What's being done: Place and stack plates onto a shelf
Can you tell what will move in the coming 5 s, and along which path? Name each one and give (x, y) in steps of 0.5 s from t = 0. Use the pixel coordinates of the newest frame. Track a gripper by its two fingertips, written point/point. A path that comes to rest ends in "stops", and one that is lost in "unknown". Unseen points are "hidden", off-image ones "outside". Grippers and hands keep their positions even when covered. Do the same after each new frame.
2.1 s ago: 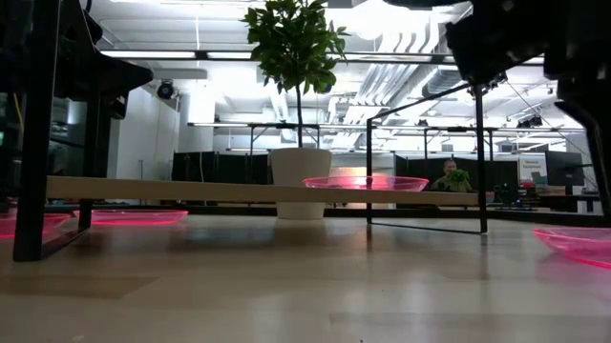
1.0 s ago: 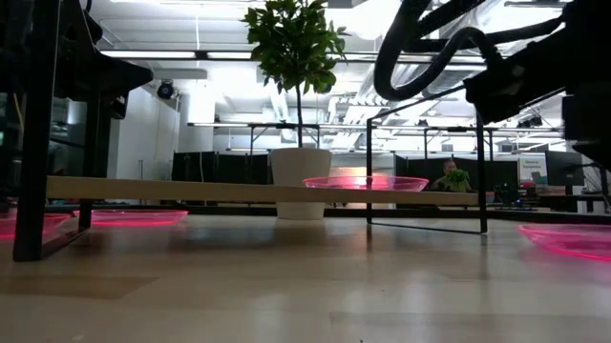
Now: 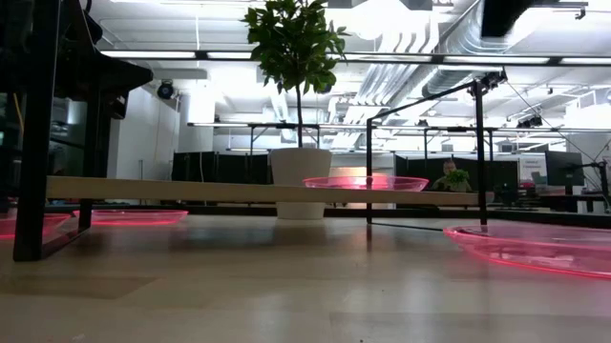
translucent pink plate: (563, 250) (563, 250) (564, 249) (564, 248) (539, 238) (545, 239) (551, 241) (552, 241) (555, 240) (573, 234) (590, 227)
robot's right gripper: (492, 38)/(492, 38) (467, 211)/(479, 207) (439, 229)/(460, 226) (467, 263)/(488, 254) (506, 252)/(508, 251) (525, 142)/(525, 142) (577, 124)/(577, 124) outside outside (605, 245)/outside outside

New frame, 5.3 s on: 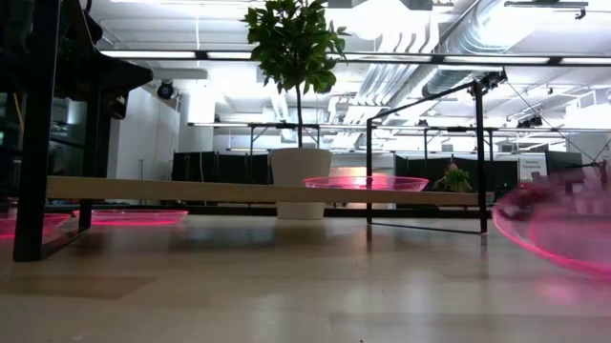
translucent pink plate: (600, 224) (434, 121) (360, 128) (358, 145) (364, 155) (368, 162) (373, 167) (373, 176) (372, 182) (372, 182) (366, 183)
wooden shelf with black frame: (260, 189) (260, 189) (260, 189) (260, 189) (260, 189) (266, 189) (281, 189) (284, 190) (284, 190) (284, 190) (278, 190)
robot's right gripper: outside (470, 78)/(470, 78) (401, 110)/(401, 110) (403, 113)/(403, 113) (406, 129)/(406, 129) (411, 136)/(411, 136) (403, 134)/(419, 139) (384, 112)/(407, 117) (423, 96)/(438, 95) (478, 83)/(486, 93) (412, 72)/(416, 88)

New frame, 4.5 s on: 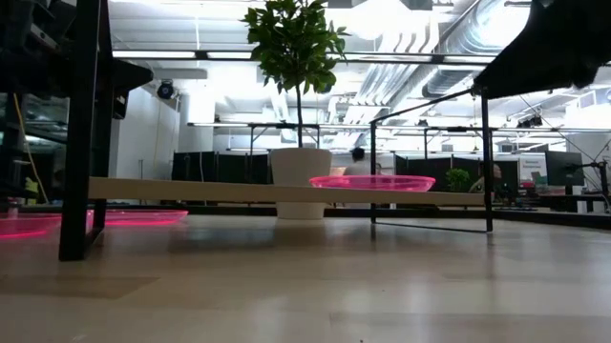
translucent pink plate: (372, 182) (366, 183) (359, 183) stops
translucent pink plate: (131, 217) (131, 217) (131, 217) (131, 217) (131, 217) (131, 217) (131, 217) (131, 217) (134, 217) (157, 216) (202, 186)
translucent pink plate: (372, 184) (366, 185) (359, 185) stops
robot's left gripper: (150, 77)/(150, 77) (151, 65)/(151, 65) (163, 61)/(163, 59) (173, 115)/(181, 111) (155, 178)/(164, 176) (144, 204)/(152, 204) (145, 206)/(152, 205) (145, 206)/(152, 205) (142, 211)/(149, 212) (147, 211)/(148, 211) (179, 161)/(179, 161)
robot's right gripper: (476, 82)/(483, 93) (409, 72)/(412, 87) (380, 70)/(387, 82) (376, 23)/(377, 43) (385, 17)/(382, 38) (385, 16)/(382, 38) (386, 26)/(383, 47) stops

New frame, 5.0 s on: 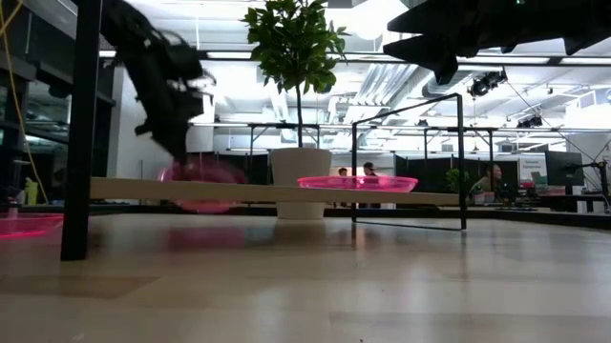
translucent pink plate: (202, 186) (218, 124) (239, 113) (238, 137) (237, 161) (237, 175) stops
translucent pink plate: (10, 225) (10, 225) (10, 225) (10, 225) (10, 225) (10, 225) (10, 225) (10, 225) (10, 225) (10, 225) (12, 171)
robot's left gripper: (179, 161)/(179, 161) (191, 114)/(191, 114) (217, 109)/(217, 109) (214, 152)/(214, 152) (219, 153)/(221, 150) (174, 93)/(177, 89) (74, 32)/(72, 16) outside outside outside outside
robot's right gripper: (386, 27)/(383, 48) (387, 31)/(384, 51) (386, 27)/(383, 48) (387, 31)/(384, 52) (387, 33)/(384, 54) (387, 36)/(385, 56) (388, 39)/(385, 59) (388, 41)/(386, 61) (389, 46)/(387, 67) stops

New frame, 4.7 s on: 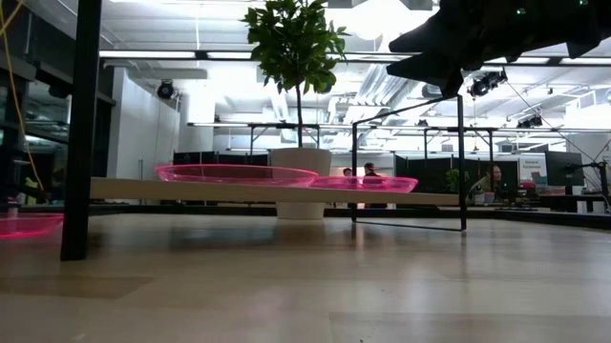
translucent pink plate: (237, 175) (237, 175) (237, 175) (237, 175) (237, 175) (231, 175) (220, 174) stops
translucent pink plate: (10, 225) (14, 135) (19, 45) hidden (274, 90) (265, 112) (233, 131) (217, 164) (216, 171) stops
wooden shelf with black frame: (272, 190) (272, 190) (272, 190) (272, 190) (272, 190) (265, 190) (250, 189) stops
robot's left gripper: outside outside outside outside outside (227, 98)/(227, 98) (197, 98)/(197, 98) (182, 100)/(180, 98) (211, 58)/(200, 48) (273, 55)/(265, 46) outside

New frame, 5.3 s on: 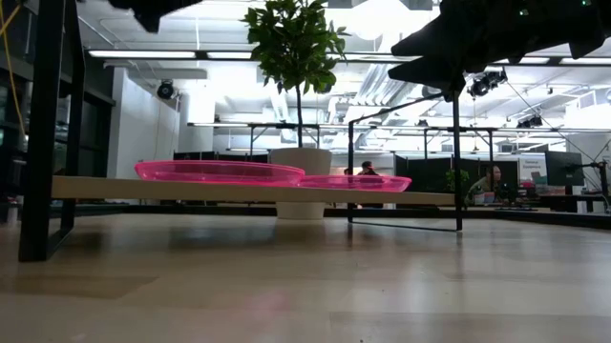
robot's left gripper: outside (174, 19)/(170, 12) (149, 32)/(149, 32) (146, 56)/(146, 56) (147, 73)/(147, 73) stops
robot's right gripper: (391, 53)/(389, 73) (390, 55)/(389, 74) (394, 53)/(392, 73) (394, 54)/(392, 75) (394, 54)/(392, 75) (394, 56)/(393, 75) (454, 49)/(453, 51) (478, 61)/(478, 61) (467, 67)/(467, 67) (476, 80)/(476, 80) (484, 82)/(484, 82)

